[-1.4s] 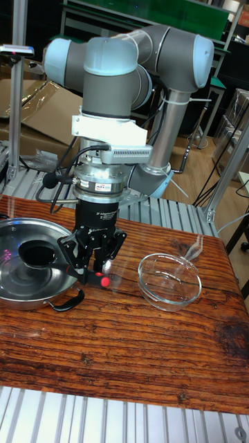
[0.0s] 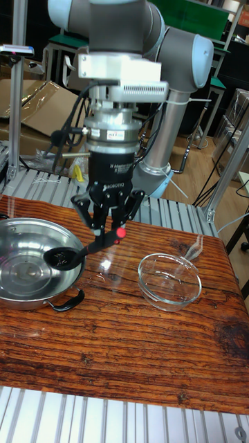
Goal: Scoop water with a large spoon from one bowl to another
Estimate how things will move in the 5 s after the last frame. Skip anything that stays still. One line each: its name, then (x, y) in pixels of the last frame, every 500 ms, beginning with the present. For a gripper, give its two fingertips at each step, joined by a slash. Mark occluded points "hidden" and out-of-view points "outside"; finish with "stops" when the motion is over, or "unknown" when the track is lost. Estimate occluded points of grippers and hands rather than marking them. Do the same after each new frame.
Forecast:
black ladle with red-tipped handle: (82, 251) (83, 245) (83, 239) (85, 233) (92, 228) (102, 225) (117, 224) (133, 228) (144, 233) (147, 236) (150, 239)
black two-finger gripper: (100, 247)/(116, 241) (100, 240)/(116, 235) (100, 233)/(116, 228) (101, 227)/(117, 221) (108, 220)/(124, 216) (118, 216)/(135, 213) (134, 215)/(150, 213) (150, 219)/(167, 217) (162, 224)/(179, 221) (167, 227)/(183, 225) (171, 231)/(187, 228)

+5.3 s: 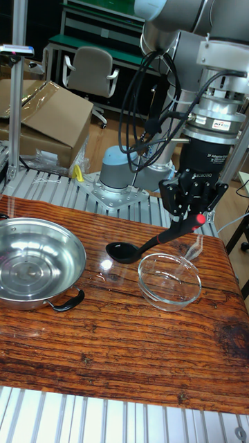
black ladle with red-tipped handle: (153, 241) (153, 241) (154, 242) (164, 238) (180, 238) (201, 246) (223, 254) (236, 259) (237, 260) (239, 261) (236, 259)
black two-finger gripper: (174, 233)/(189, 230) (176, 233)/(191, 230) (177, 234)/(192, 230) (188, 230)/(203, 227) (203, 231)/(216, 227) (221, 239)/(229, 235) (238, 247)/(241, 243) (248, 253)/(248, 248) (248, 254)/(248, 249) (248, 256)/(248, 250) (248, 252)/(248, 246)

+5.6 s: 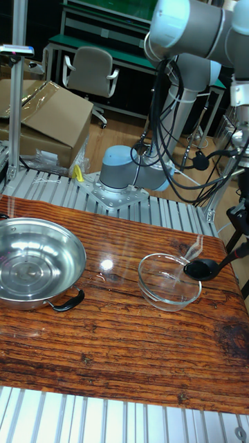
black ladle with red-tipped handle: (233, 256) (231, 251) (230, 245) (228, 243) (227, 241) (225, 239) (224, 237) (223, 236) (223, 236) (220, 237) (207, 241)
black two-finger gripper: (248, 248)/(248, 241) (248, 244)/(248, 236) (248, 239)/(248, 230) (246, 237)/(248, 227) (244, 233)/(248, 224) (242, 231)/(248, 221) (239, 229)/(248, 219) (239, 229)/(248, 219) (239, 229)/(248, 218) (237, 229)/(247, 219) (224, 233)/(235, 223)

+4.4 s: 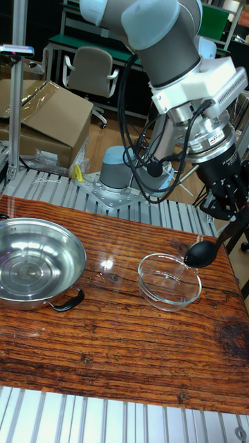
black ladle with red-tipped handle: (223, 236) (209, 240) (196, 244) (183, 247) (178, 250) (178, 252) (181, 252) (186, 253) (191, 254) (191, 256) (190, 257)
black two-finger gripper: (239, 228)/(248, 218) (226, 232)/(237, 223) (213, 236)/(226, 227) (200, 240)/(214, 232) (192, 243)/(206, 235) (190, 244)/(205, 237) (191, 245)/(207, 239) (195, 248)/(210, 241) (198, 251)/(213, 243) (197, 254)/(211, 245) (194, 256)/(208, 246)

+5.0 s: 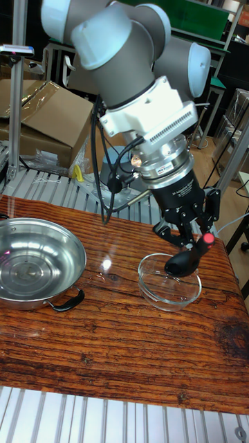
black ladle with red-tipped handle: (190, 257) (189, 256) (192, 254) (196, 251) (197, 249) (194, 251) (190, 255) (184, 258) (179, 261) (174, 263) (170, 259)
black two-finger gripper: (194, 256)/(208, 246) (193, 255)/(207, 245) (194, 253)/(208, 242) (197, 248)/(210, 237) (198, 246)/(210, 234) (194, 248)/(207, 237) (190, 252)/(203, 241) (184, 254)/(199, 245) (178, 255)/(194, 249) (172, 256)/(189, 252) (170, 251)/(188, 248)

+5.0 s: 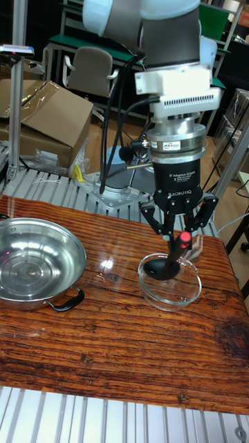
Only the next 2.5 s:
black ladle with red-tipped handle: (170, 259) (151, 254) (133, 248) (123, 249) (119, 253) (116, 255)
black two-finger gripper: (170, 251)/(188, 248) (153, 246)/(170, 245) (136, 241)/(153, 242) (126, 242)/(143, 243) (121, 247)/(138, 248) (118, 250)/(135, 251)

